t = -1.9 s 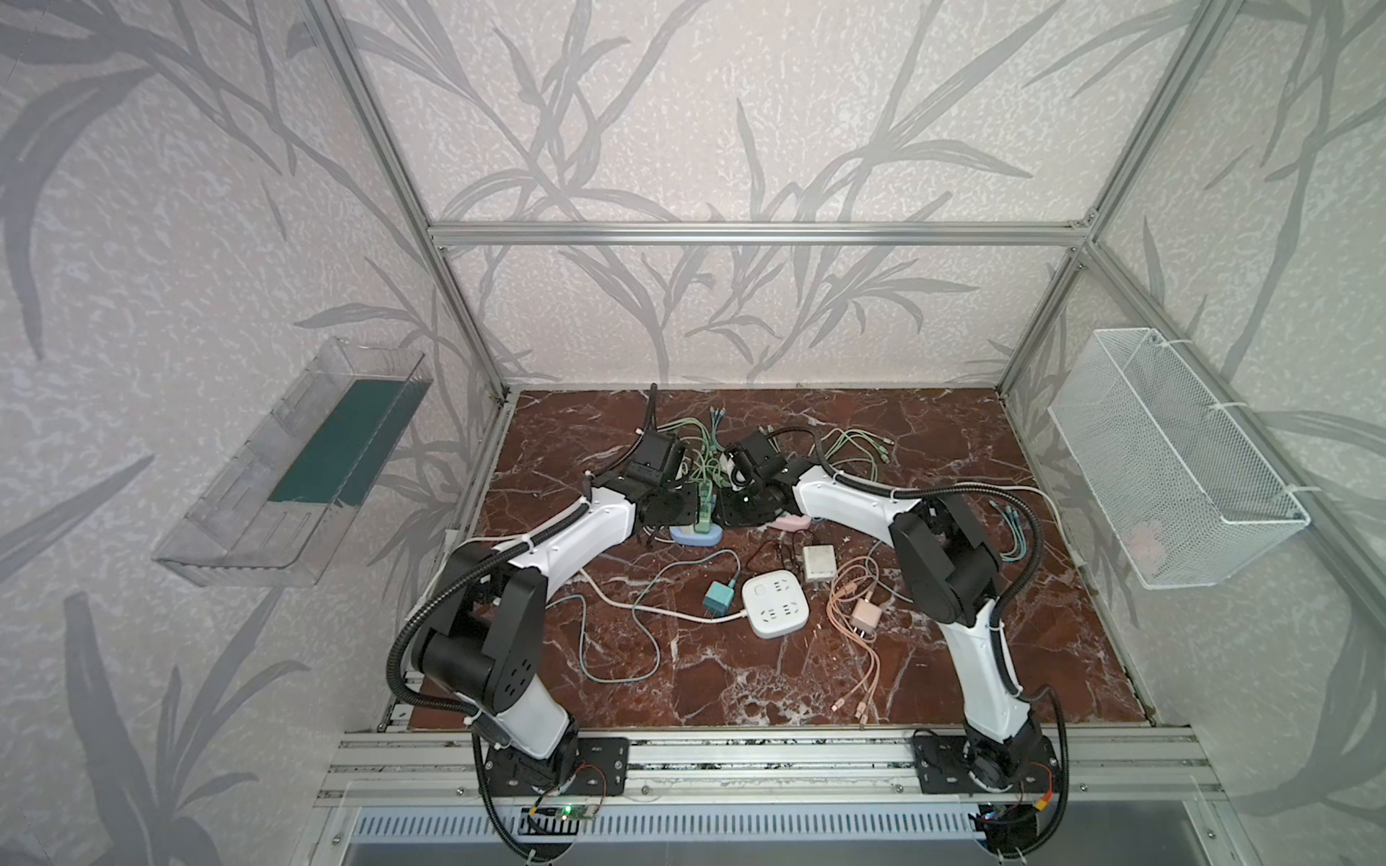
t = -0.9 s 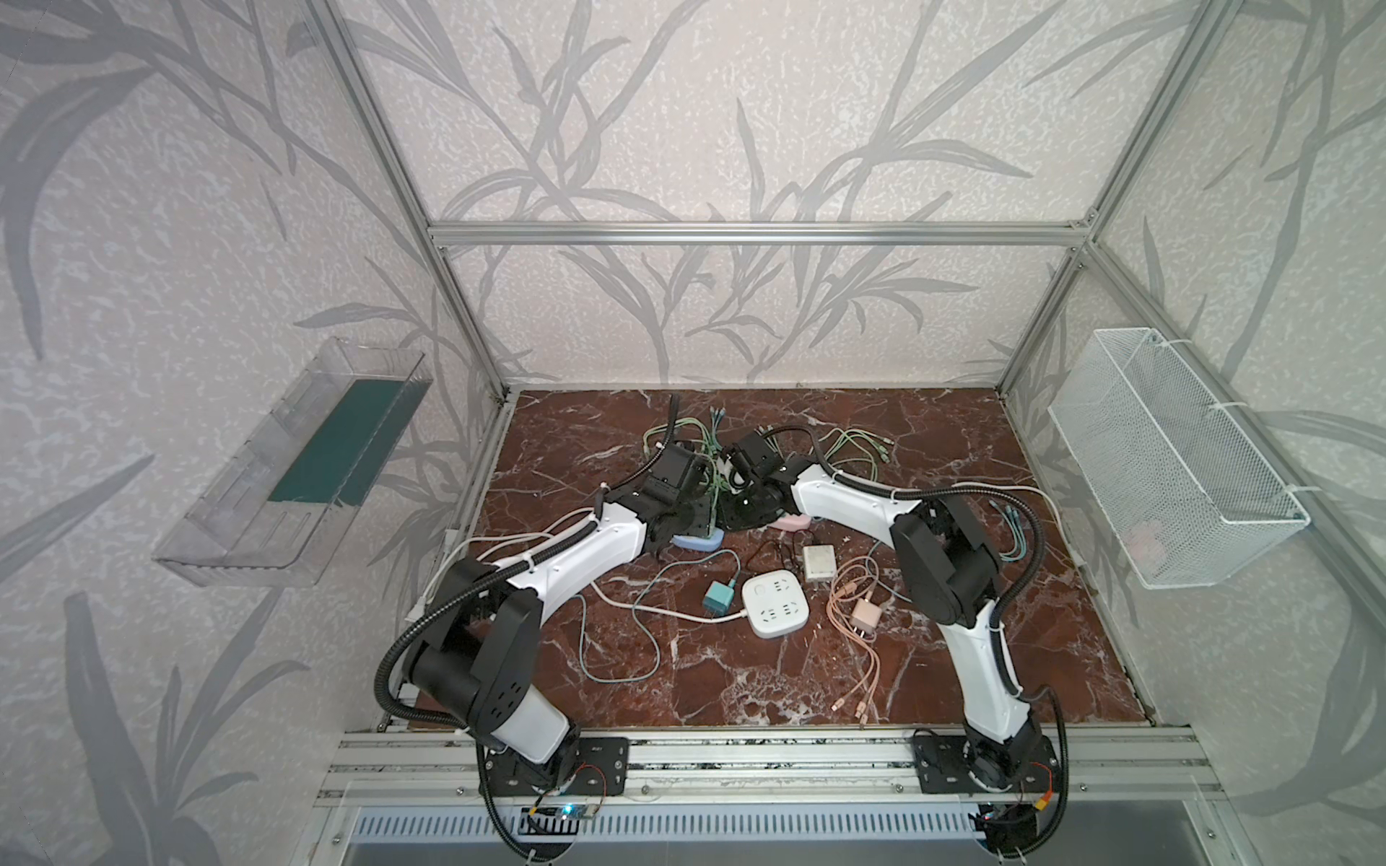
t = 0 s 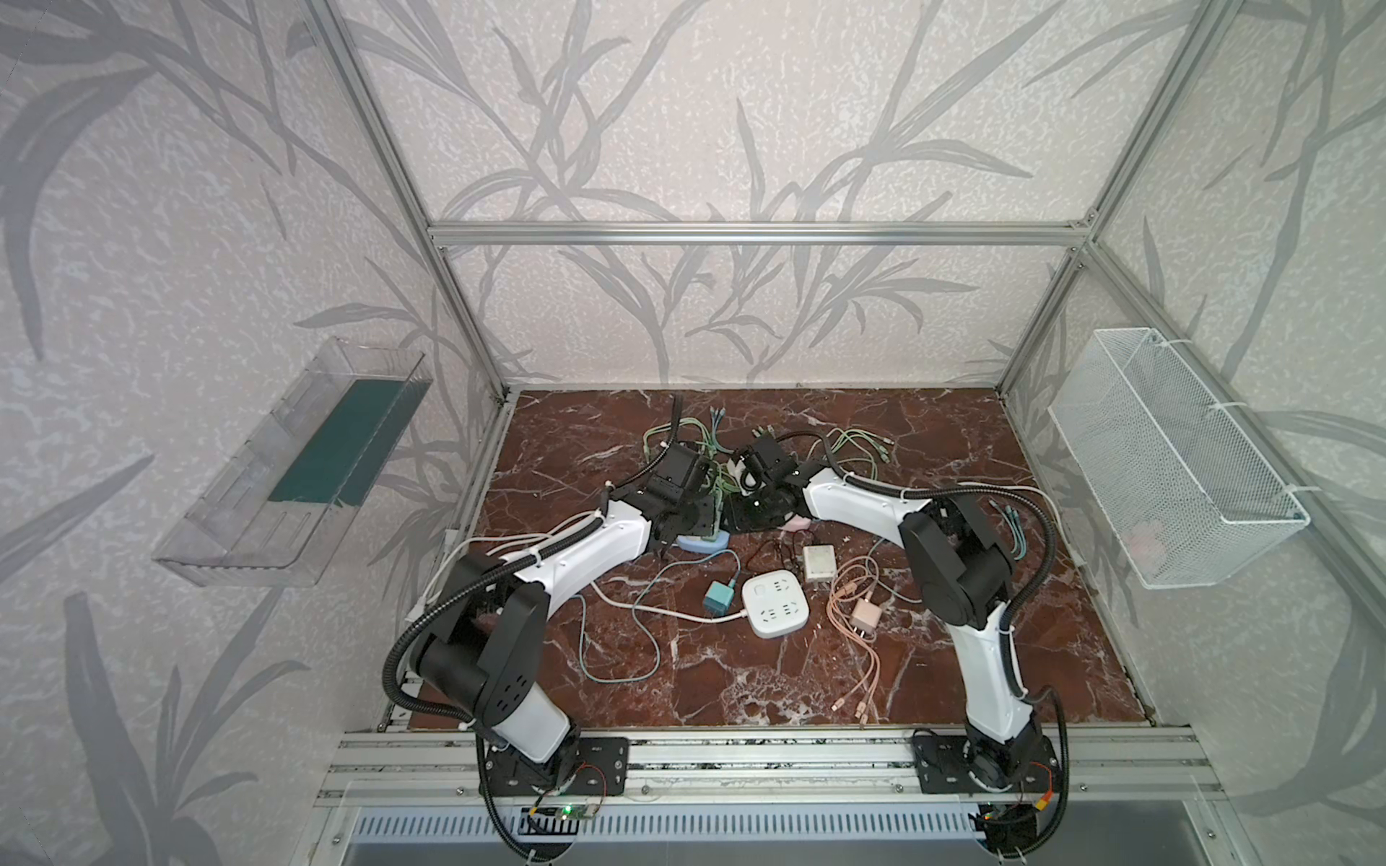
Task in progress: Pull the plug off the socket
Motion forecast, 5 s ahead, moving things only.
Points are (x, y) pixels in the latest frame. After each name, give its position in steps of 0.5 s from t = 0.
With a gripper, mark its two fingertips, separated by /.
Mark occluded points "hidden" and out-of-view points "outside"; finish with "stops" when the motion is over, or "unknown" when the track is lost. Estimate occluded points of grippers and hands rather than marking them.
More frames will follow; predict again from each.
white plug: hidden hidden hidden hidden (663, 543) (661, 558) (661, 556) (659, 555) (654, 561) stops
left gripper: (702, 533)/(708, 515) (708, 535)/(715, 517) (704, 533)/(710, 515) (691, 534)/(698, 517) (663, 549)/(669, 531) (654, 563)/(662, 547) (651, 563)/(660, 545) (647, 565)/(655, 544) (643, 573)/(651, 550) (647, 571)/(656, 548) (656, 562)/(667, 542)

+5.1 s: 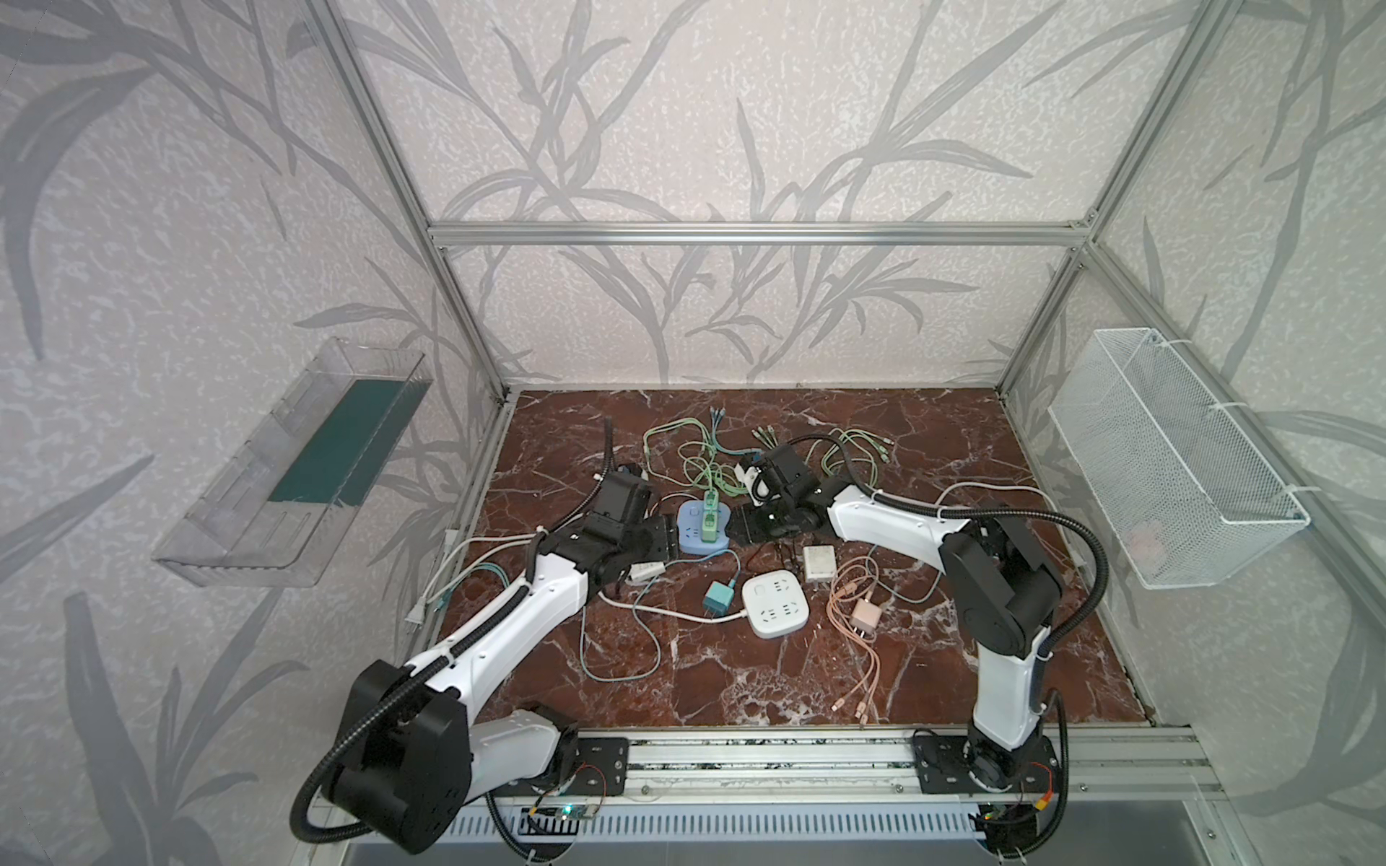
left gripper: (658, 561)/(669, 541) (700, 554)/(710, 533) (710, 541)/(721, 524) (710, 539)/(725, 528) (708, 537)/(725, 530) (708, 537)/(725, 530) (708, 538)/(725, 532) (708, 535)/(725, 528) (710, 517)/(728, 513) (708, 526)/(725, 520) (701, 544)/(714, 532)

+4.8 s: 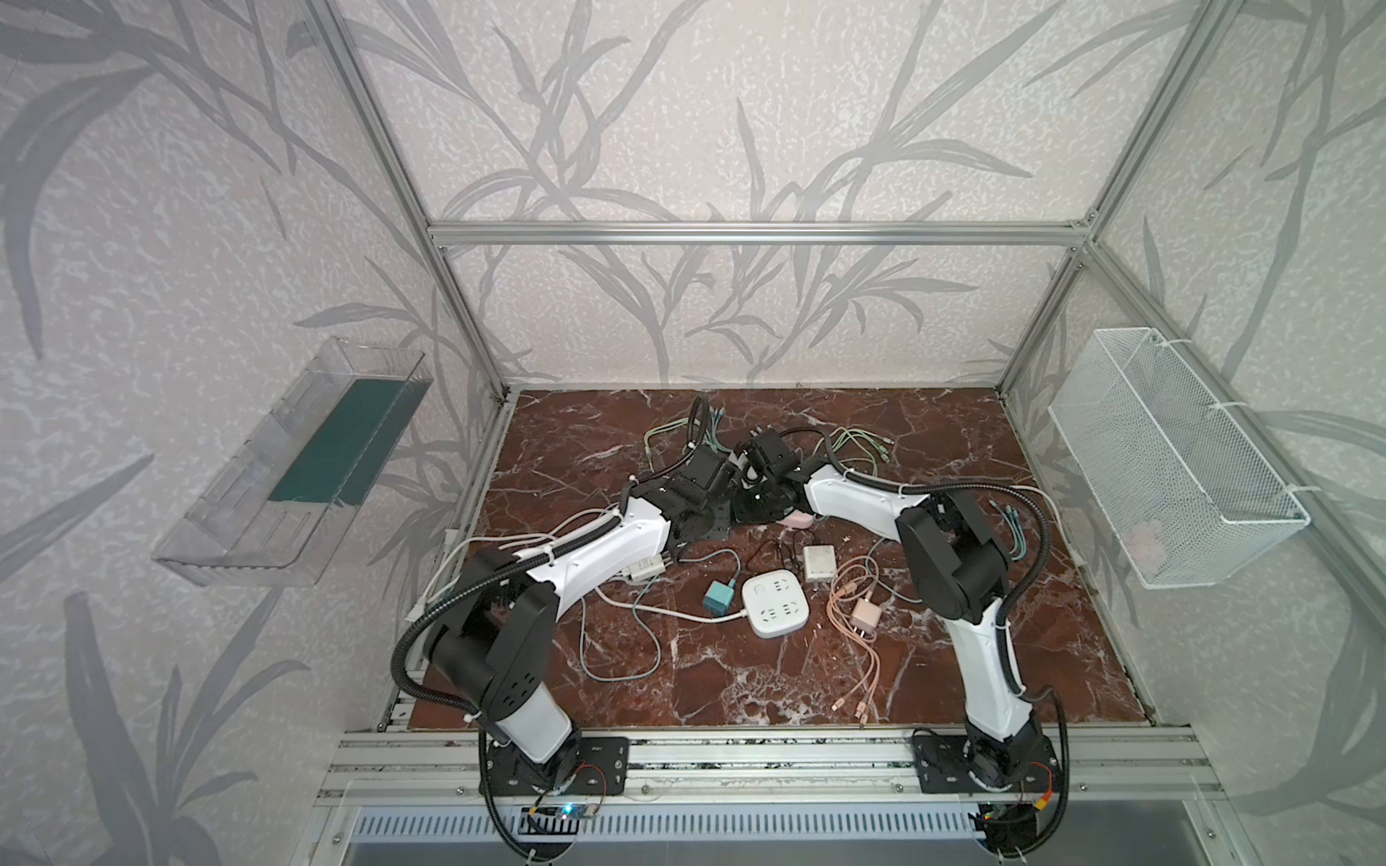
left gripper: (706, 537)/(721, 528) (693, 552)/(704, 536) (690, 552)/(699, 535) (693, 552)/(704, 535) (699, 552)/(714, 538) (709, 550)/(726, 537) (720, 547)/(737, 531) (704, 536)/(723, 515) (677, 522)/(687, 501) stops
right gripper: (734, 524)/(728, 507) (729, 526)/(723, 509) (728, 526)/(721, 509) (728, 526)/(722, 509) (737, 525)/(730, 507) (749, 520)/(743, 503) (764, 513)/(757, 496) (755, 515)/(746, 498) (723, 520)/(713, 502) (714, 524)/(705, 502) (709, 518)/(700, 497)

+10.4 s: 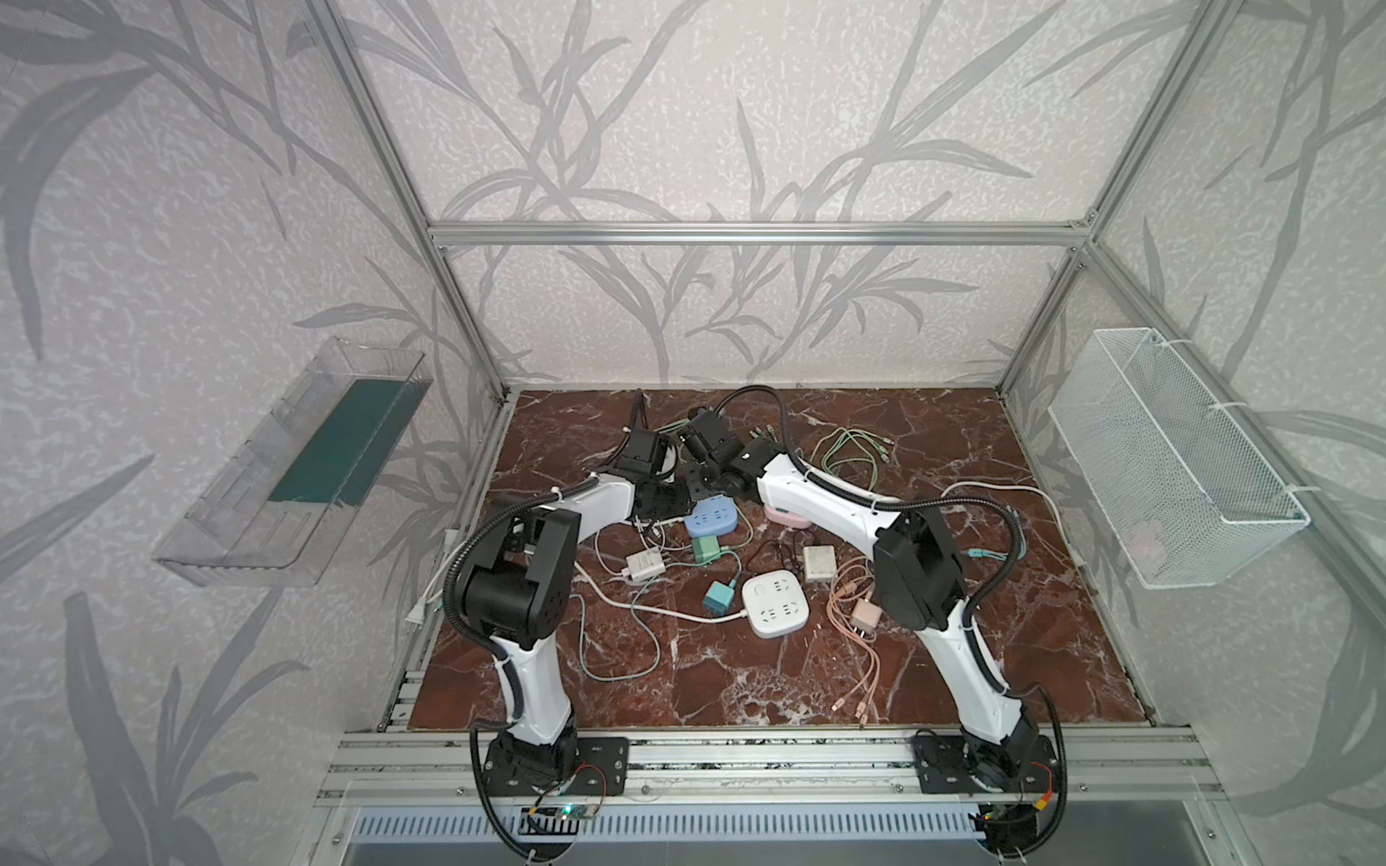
left gripper: (693, 513)/(693, 496) (693, 513)/(693, 496) (689, 515)/(689, 498) (685, 519)/(686, 501) (681, 521)/(683, 501) (679, 518)/(681, 499) (694, 519)/(696, 497) (730, 526)/(734, 502) (763, 526)/(770, 502) (795, 524)/(803, 500) (795, 524)/(806, 500)
right gripper: (706, 491)/(691, 487) (713, 493)/(698, 489) (722, 481)/(712, 465) (717, 471)/(710, 453) (713, 467)/(706, 449) (714, 472)/(708, 450) (728, 473)/(721, 448) (762, 485)/(755, 461) (805, 494)/(799, 473) (847, 500)/(842, 481) (829, 500)/(825, 481)

